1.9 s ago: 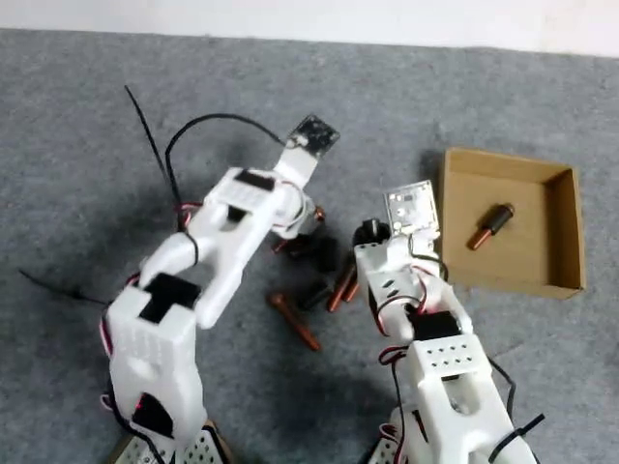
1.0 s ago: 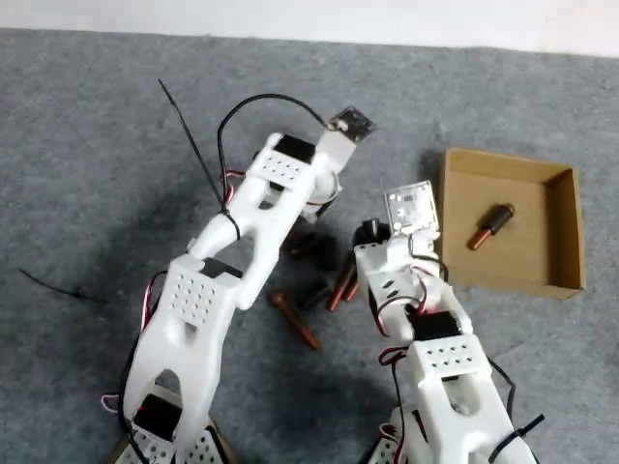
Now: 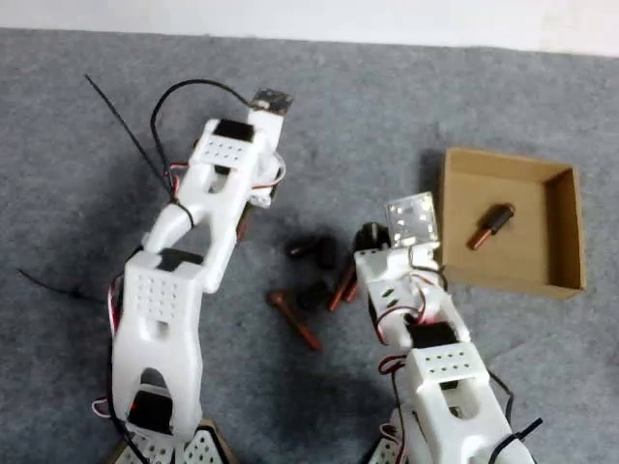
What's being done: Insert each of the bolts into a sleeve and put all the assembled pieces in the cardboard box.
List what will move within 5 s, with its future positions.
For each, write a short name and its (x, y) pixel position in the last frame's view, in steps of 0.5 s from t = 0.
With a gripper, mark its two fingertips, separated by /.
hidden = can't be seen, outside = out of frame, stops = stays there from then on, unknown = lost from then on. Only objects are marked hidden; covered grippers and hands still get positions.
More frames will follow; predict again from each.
copper bolt: (248, 211) hidden hidden hidden (245, 191) (258, 193) (266, 194) (270, 195) (267, 190) (266, 191) (268, 198)
black sleeve: (372, 234) (372, 233) (367, 230) (357, 227) (334, 228) (311, 234) (299, 243) (298, 235) (303, 226) stops
left gripper: (247, 190)/(261, 195) (231, 190)/(246, 193) (227, 187)/(243, 191) (230, 183)/(248, 187) (234, 180)/(253, 185) (244, 182)/(265, 185) (248, 183)/(271, 184) (249, 184)/(273, 184) (244, 181)/(269, 179) stops
right gripper: (362, 231)/(383, 228) (362, 230)/(383, 227) (356, 226)/(377, 223) (347, 221)/(367, 216) (324, 221)/(343, 215) (299, 230)/(319, 221) (286, 241)/(302, 229) (285, 232)/(302, 220) (288, 219)/(307, 210) stops

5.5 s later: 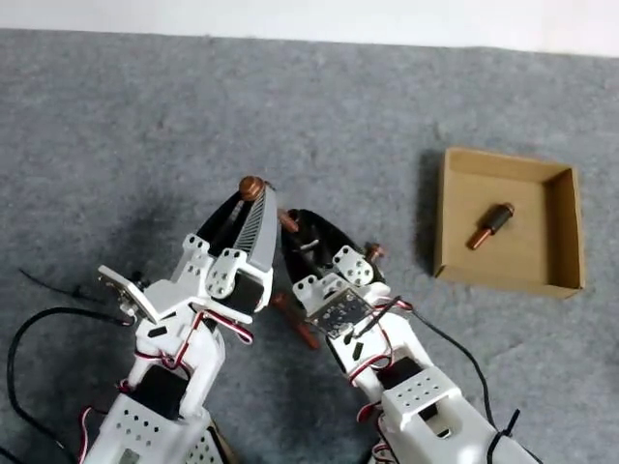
copper bolt: (270, 205) (262, 203) (260, 204) (252, 201) (266, 213) (279, 222) (319, 218) (403, 220) (468, 216) (481, 216) (475, 225)
black sleeve: (300, 227) (296, 229) (295, 230) (286, 226) (288, 228) (292, 229) (319, 215) (401, 214) (469, 212) (483, 211) (479, 219)
left gripper: (246, 189)/(268, 185) (238, 188)/(261, 182) (236, 188)/(259, 182) (227, 188)/(251, 179) (241, 198)/(264, 190) (254, 205)/(278, 201) (216, 200)/(261, 190) (180, 195)/(246, 184) (178, 197)/(250, 188) (180, 200)/(252, 190) (180, 201)/(254, 192)
right gripper: (284, 220)/(304, 211) (280, 224)/(300, 213) (280, 225)/(299, 214) (269, 224)/(288, 210) (271, 226)/(289, 211) (276, 225)/(294, 211) (304, 210)/(324, 199) (387, 211)/(409, 206) (456, 210)/(478, 212) (446, 211)/(475, 214) (401, 222)/(444, 221)

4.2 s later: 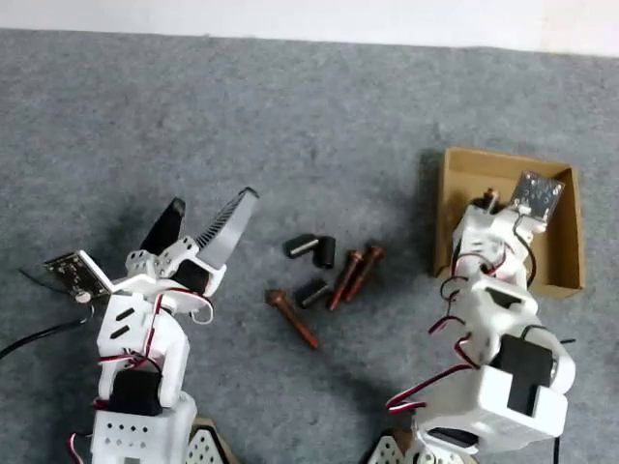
copper bolt: (485, 211) (479, 220) (473, 228) (472, 230) (472, 231) (472, 231) (472, 231) (472, 231) (472, 231) hidden hidden
black sleeve: (486, 207) (482, 214) (478, 222) (477, 223) (477, 223) (477, 223) (477, 223) (477, 223) (477, 223) hidden hidden
black sleeve: (326, 252) (326, 252) (326, 252) (326, 252) (326, 252) (326, 252) hidden hidden (364, 246) (391, 240) (410, 237)
left gripper: (180, 199)/(251, 189) (180, 200)/(253, 191) (180, 201)/(254, 192) (180, 201)/(254, 192) (180, 201)/(254, 192) (182, 203)/(256, 194) (185, 204)/(260, 196) (186, 204)/(261, 197) (204, 210)/(275, 213) (253, 236)/(309, 253) (295, 261)/(336, 292)
right gripper: (473, 205)/(494, 210) (428, 215)/(463, 217) (383, 226)/(431, 224) (346, 238)/(393, 230) (311, 249)/(353, 236) (309, 250)/(348, 241) (309, 251)/(343, 246) (329, 249)/(352, 246) (347, 244)/(368, 241) (380, 235)/(402, 232) (398, 230)/(420, 228)

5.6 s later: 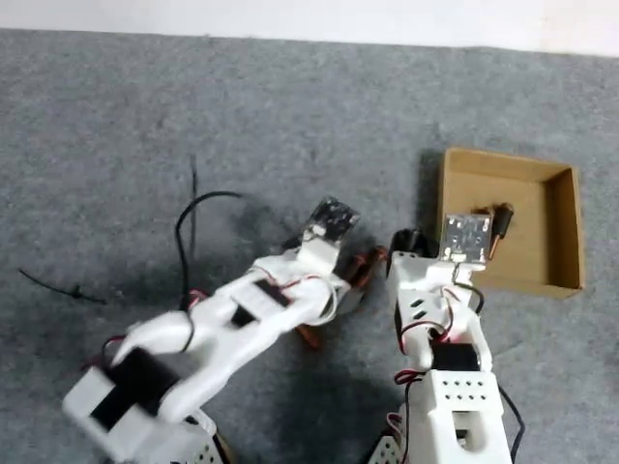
copper bolt: (344, 280) (344, 280) (344, 280) (344, 280) hidden (334, 268) stops
copper bolt: (366, 275) (366, 275) (366, 275) (366, 275) (354, 266) (350, 263) stops
left gripper: (324, 263)/(362, 292) (330, 263)/(367, 287) (334, 264)/(368, 285) (342, 264)/(368, 281) (327, 250)/(351, 265) (309, 247)/(336, 266) (306, 251)/(334, 267) stops

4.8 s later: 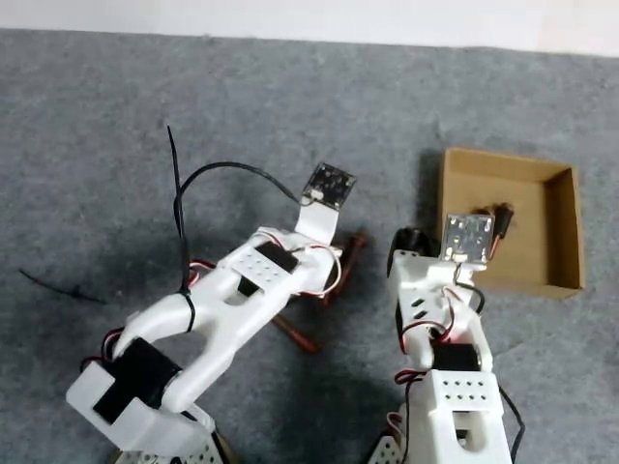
copper bolt: (349, 262) (349, 262) (351, 264) (365, 272) stops
left gripper: (308, 253)/(336, 268) (308, 253)/(336, 268) (321, 255)/(350, 270) (328, 261)/(357, 275) (324, 260)/(350, 272) (322, 259)/(347, 271) (322, 259)/(345, 269) (327, 257)/(346, 264) (329, 256)/(346, 262) (321, 248)/(338, 254) (307, 234)/(324, 240)

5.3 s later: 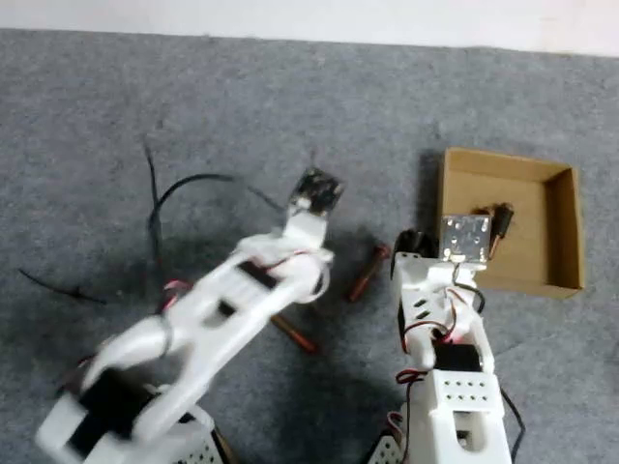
black sleeve: (411, 243) (399, 242) (386, 241) (372, 242) (351, 246) (331, 251) (317, 253) stops
copper bolt: hidden hidden hidden (271, 212) (275, 216) (279, 219) (280, 220) (277, 217) (275, 215) (278, 215) (283, 217)
left gripper: (298, 225)/(315, 232) (283, 215)/(302, 221) (268, 205)/(289, 211) (257, 198)/(279, 202) (258, 200)/(281, 203) (259, 203)/(284, 204) (258, 203)/(283, 203) (253, 200)/(278, 198) (249, 198)/(274, 193) (251, 199)/(276, 194) (256, 200)/(280, 195)
right gripper: (400, 235)/(423, 233) (388, 233)/(410, 230) (375, 231)/(398, 227) (360, 231)/(383, 226) (338, 238)/(360, 228) (315, 244)/(336, 231) (301, 248)/(321, 232) (298, 249)/(317, 232) stops

